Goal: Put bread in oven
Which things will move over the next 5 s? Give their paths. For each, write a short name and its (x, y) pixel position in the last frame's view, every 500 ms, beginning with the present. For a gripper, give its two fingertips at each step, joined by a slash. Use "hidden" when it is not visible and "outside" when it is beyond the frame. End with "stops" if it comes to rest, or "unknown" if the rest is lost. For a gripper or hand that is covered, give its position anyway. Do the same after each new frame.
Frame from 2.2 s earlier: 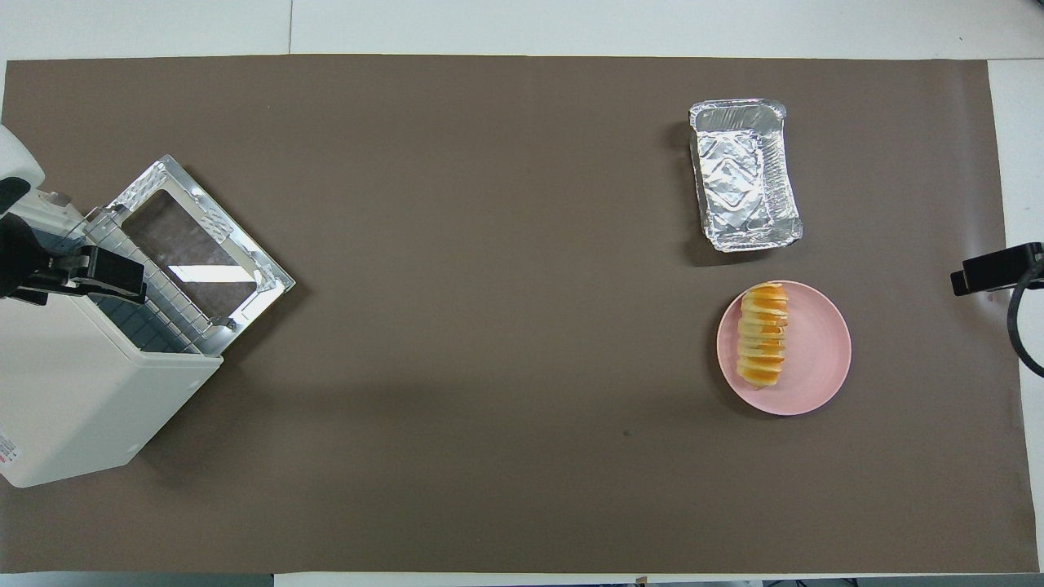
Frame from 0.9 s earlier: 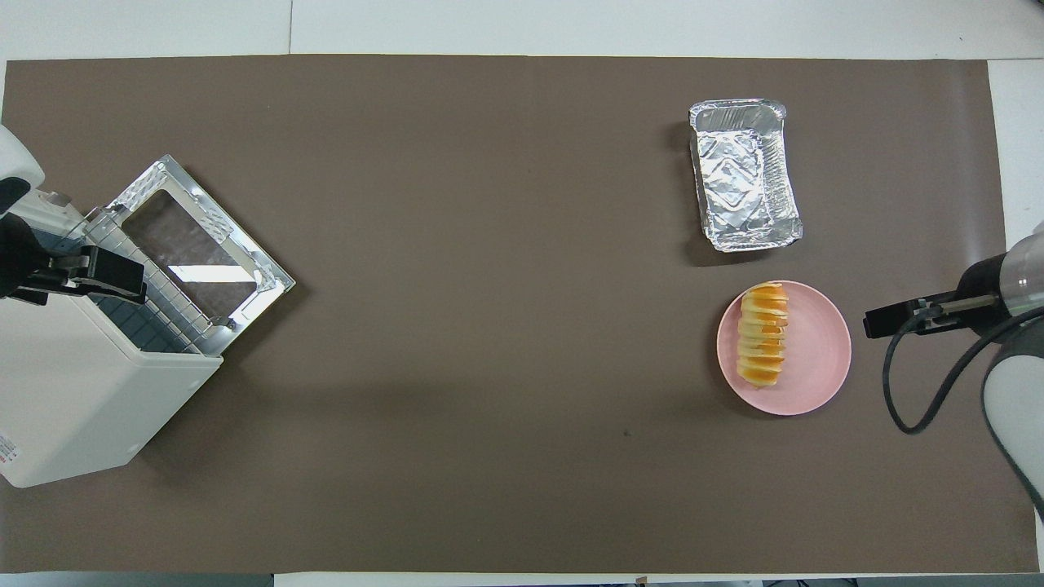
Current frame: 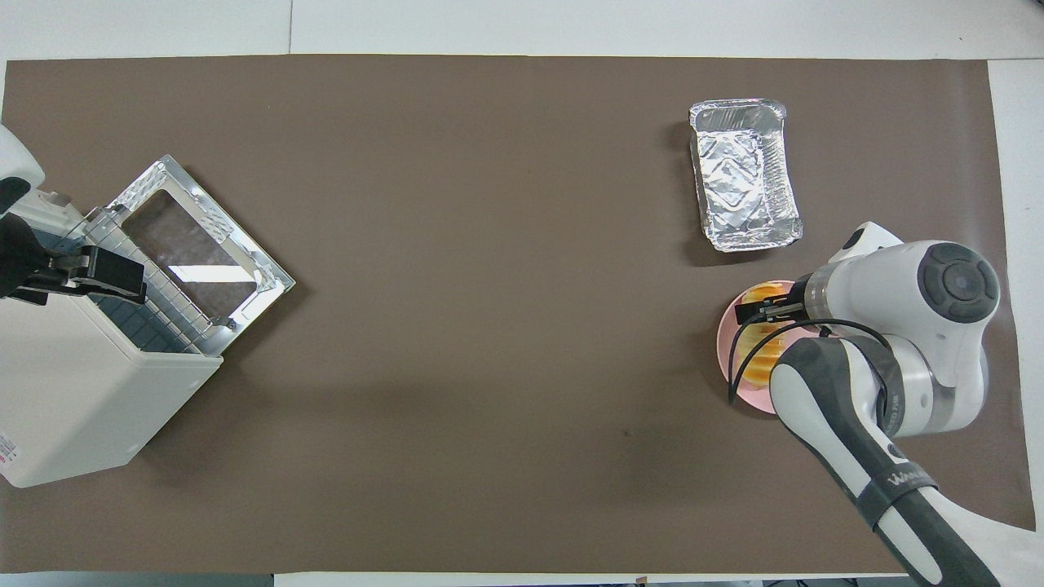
golden ridged bread: (762, 334) (760, 334) (760, 333) (764, 330) (779, 304) (792, 235) (773, 177) (750, 166) (738, 167) stops
robot's right gripper: (806, 302)/(748, 312) (782, 307)/(728, 317) (767, 310)/(741, 315) (762, 309)/(751, 310) (781, 289)/(773, 290) (797, 211)/(788, 212) (769, 151)/(761, 152) (753, 141)/(745, 142) (751, 146)/(721, 149) (784, 147)/(727, 154) (817, 150)/(759, 162)

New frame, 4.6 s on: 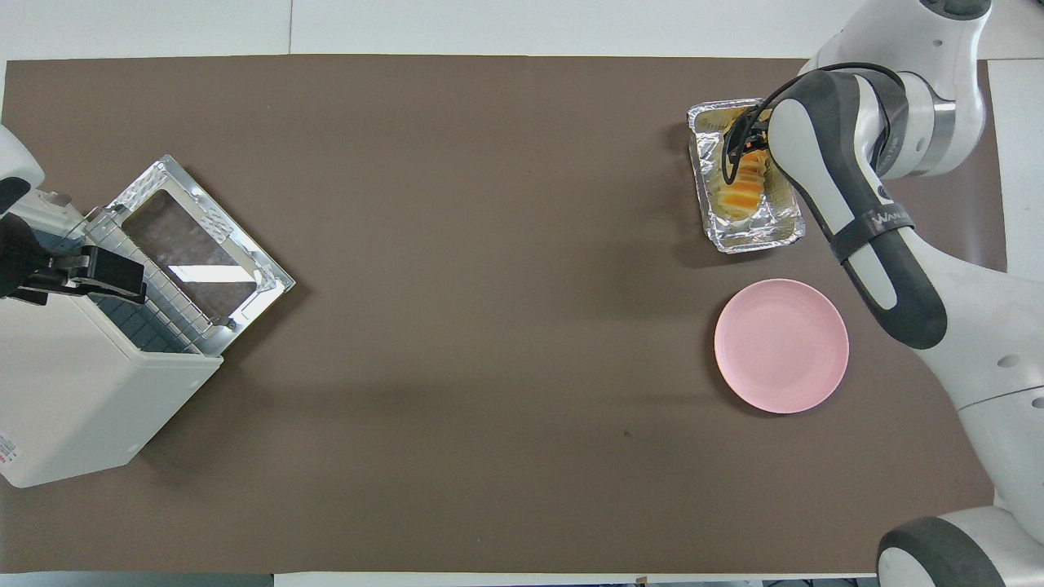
golden ridged bread: (741, 166) (741, 166) (741, 166) (741, 168) (712, 168) (567, 191) (504, 222) (469, 247) (473, 254) stops
aluminium foil tray: (744, 176) (744, 176) (744, 176) (743, 179) (708, 179) (555, 199) (494, 237) (458, 261) stops
robot's left gripper: (132, 291)/(39, 293) (132, 291)/(39, 293) (132, 291)/(39, 293) (132, 291)/(39, 293) (132, 291)/(39, 293) (132, 291)/(39, 293) (132, 291)/(39, 293) (132, 291)/(39, 293) (132, 291)/(39, 293) (161, 295)/(69, 292) (413, 293)/(329, 284)
robot's right gripper: (790, 149)/(733, 156) (816, 158)/(761, 170) (797, 175)/(770, 182) (783, 180)/(782, 180) (774, 179)/(773, 179) (611, 203)/(610, 203) (502, 257)/(501, 257) (505, 270)/(504, 270) (527, 275)/(492, 273) (652, 228)/(586, 218) (847, 193)/(772, 200)

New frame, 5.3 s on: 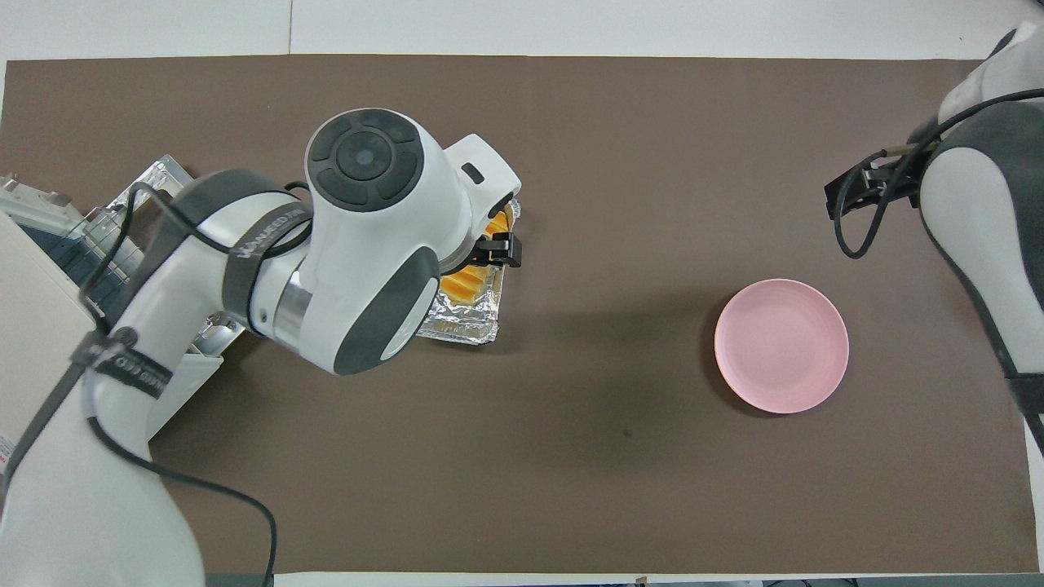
golden ridged bread: (473, 254) hidden hidden hidden (431, 246) (259, 209) (158, 234) (135, 251) (111, 264) stops
aluminium foil tray: (460, 263) (460, 263) (460, 263) (453, 263) (421, 259) (251, 224) (155, 247) (130, 261) (104, 266) stops
robot's left gripper: (493, 257)/(423, 254) (531, 281)/(478, 279) (511, 289)/(483, 288) (499, 300)/(496, 300) (471, 280)/(470, 281) (309, 213)/(308, 214) (210, 229)/(209, 229) (188, 246)/(187, 247) (157, 260)/(156, 260) (162, 264)/(146, 276) (160, 215)/(86, 239)
robot's right gripper: (912, 198)/(835, 210) (1037, 263)/(948, 279) outside/(966, 278) stops

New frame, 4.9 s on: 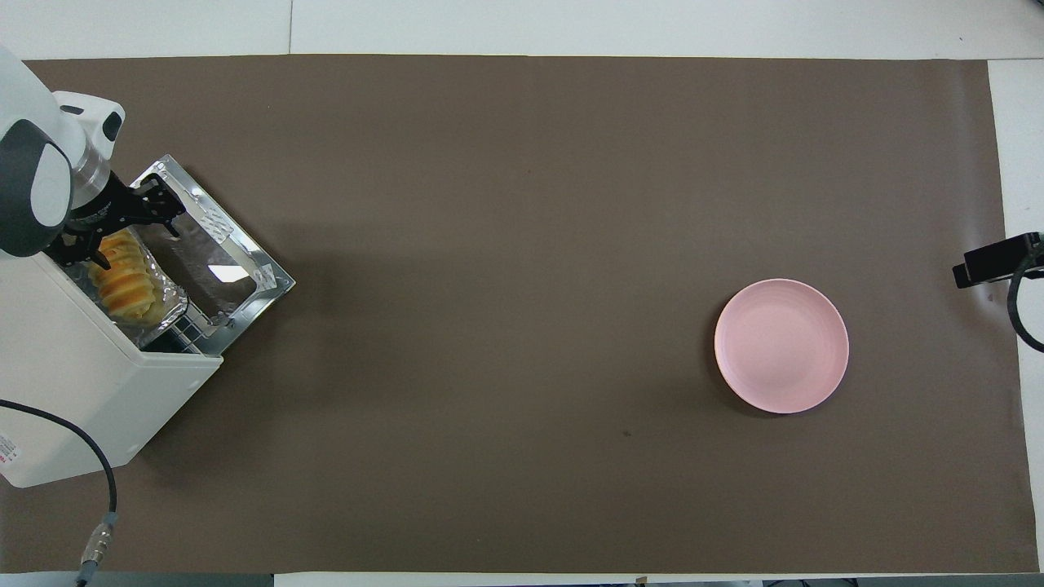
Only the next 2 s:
robot's left gripper: (166, 228)/(102, 258) (119, 230)/(33, 230) (111, 269)/(18, 265) (106, 297)/(8, 294) (133, 303)/(41, 299)

